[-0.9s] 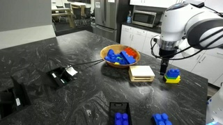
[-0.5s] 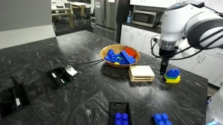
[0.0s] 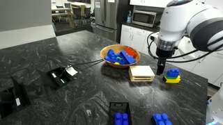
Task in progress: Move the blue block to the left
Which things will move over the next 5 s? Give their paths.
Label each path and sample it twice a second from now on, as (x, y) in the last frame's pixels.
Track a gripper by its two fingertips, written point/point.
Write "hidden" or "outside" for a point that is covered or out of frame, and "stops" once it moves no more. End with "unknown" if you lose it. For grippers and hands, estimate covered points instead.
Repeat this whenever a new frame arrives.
black mesh basket: (120, 117) (120, 117) (120, 117) (120, 117) (120, 117) (120, 117) (120, 117) (122, 114) (119, 103) (116, 91) (115, 86)
dark blue block: (122, 120) (122, 120) (122, 120) (122, 120) (122, 120) (122, 120) (122, 120) (123, 117) (120, 106) (117, 94) (115, 88)
gripper: (159, 63)/(158, 74) (154, 62)/(153, 74) (146, 65)/(147, 78) (120, 84)/(124, 101) (114, 92)/(119, 108) (113, 95)/(119, 111) (114, 101)/(117, 108) (114, 102)/(114, 103) (113, 92)/(113, 93) (114, 75)/(114, 75) (116, 76)/(116, 77)

